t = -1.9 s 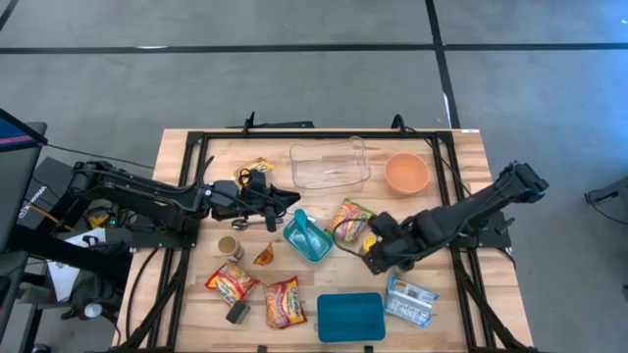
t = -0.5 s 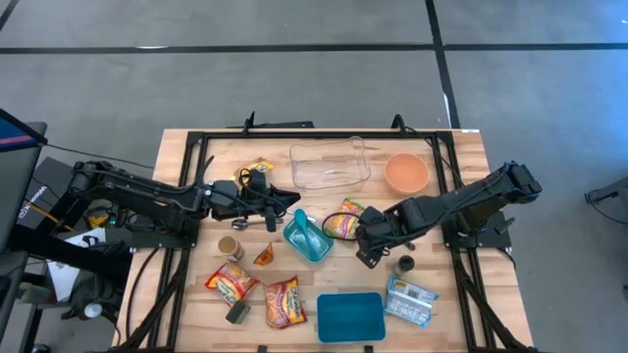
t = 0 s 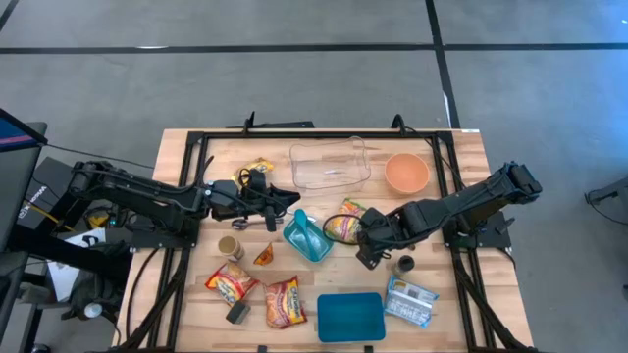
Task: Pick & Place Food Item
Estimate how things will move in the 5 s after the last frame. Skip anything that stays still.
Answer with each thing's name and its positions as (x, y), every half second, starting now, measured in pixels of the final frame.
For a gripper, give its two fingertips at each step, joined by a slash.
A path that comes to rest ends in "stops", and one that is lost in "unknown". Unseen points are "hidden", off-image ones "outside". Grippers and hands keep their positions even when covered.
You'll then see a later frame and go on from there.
robot's right gripper: (367, 248)/(380, 235) (364, 251)/(376, 238) (364, 253)/(376, 240) (366, 253)/(377, 241) (364, 249)/(376, 237) (365, 248)/(374, 239) (365, 248)/(375, 239) (365, 248)/(375, 239) (365, 248)/(374, 240) (362, 251)/(371, 240) (358, 264)/(364, 250)

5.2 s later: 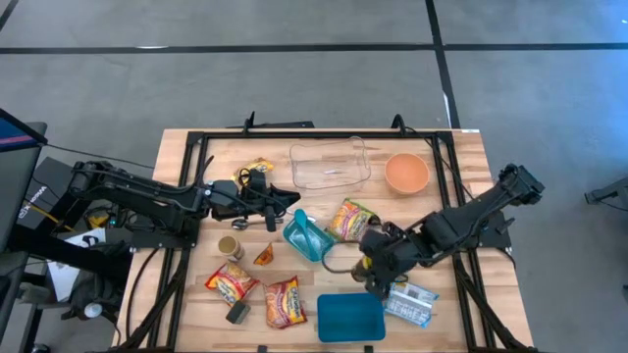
yellow-lidded jar: (363, 269) (373, 291) (370, 297) (369, 300) (369, 302) hidden hidden hidden hidden hidden hidden
robot's right gripper: (363, 274)/(368, 259) (373, 298)/(375, 281) (373, 306)/(374, 288) (370, 305)/(371, 288) (366, 312)/(367, 296) (366, 311)/(368, 295) (367, 314)/(368, 298) (367, 315)/(368, 297) stops

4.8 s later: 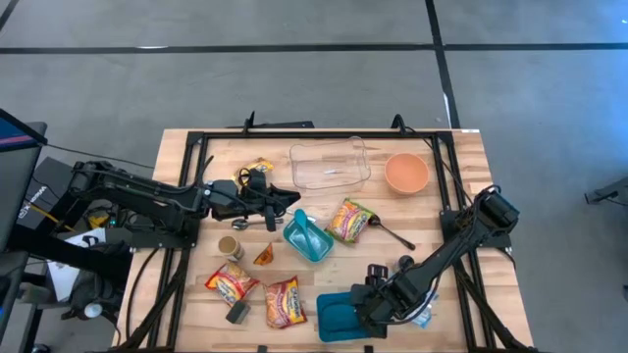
robot's right gripper: (364, 313)/(365, 294) (363, 313)/(365, 294) (364, 315)/(364, 296) (360, 310)/(361, 292) (357, 309)/(359, 291) (356, 310)/(357, 291) (354, 295)/(356, 276) (355, 278)/(358, 259) (342, 293)/(343, 273) (342, 294)/(342, 273) (343, 276)/(346, 256)

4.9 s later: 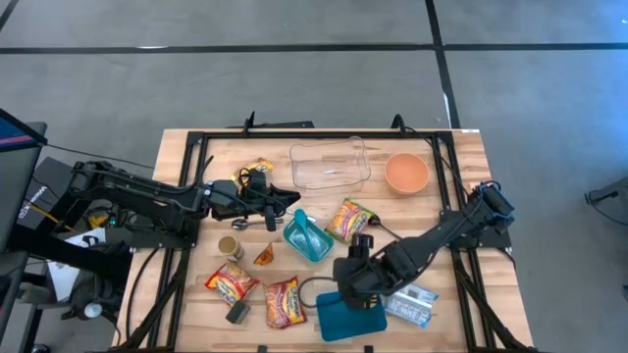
robot's right gripper: (344, 280)/(346, 260) (356, 255)/(364, 238) (381, 240)/(392, 225) (374, 260)/(383, 244) (379, 261)/(387, 245) (405, 246)/(417, 234) (406, 257)/(417, 246) (402, 262)/(414, 252) (400, 261)/(412, 252) (399, 268)/(411, 257) (398, 272)/(410, 261)

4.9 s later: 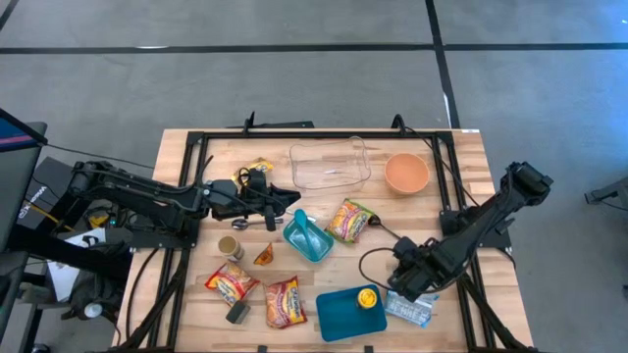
black-capped spice bottle: hidden hidden hidden hidden hidden hidden hidden hidden (392, 257) (376, 264) (359, 271)
robot's right gripper: (400, 273)/(411, 262) (397, 271)/(408, 260) (397, 271)/(407, 262) (398, 271)/(407, 262) (398, 271)/(407, 262) (398, 271)/(407, 262) (398, 270)/(407, 262) (401, 265)/(410, 256) (393, 257)/(401, 250) (375, 263)/(378, 254) (371, 273)/(372, 263)

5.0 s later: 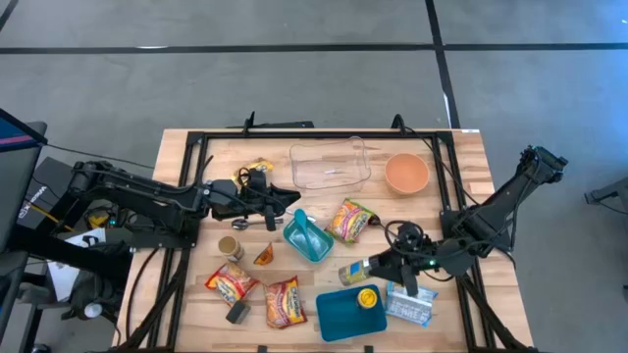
black-capped spice bottle: (359, 271) (360, 293) (368, 311) (381, 318) (382, 317) (379, 318) (371, 317) stops
robot's right gripper: (371, 273)/(372, 263) (373, 297)/(372, 286) (381, 316)/(378, 302) (398, 320)/(389, 303) (398, 321)/(387, 306) (394, 322)/(383, 307) (383, 323)/(371, 310) stops

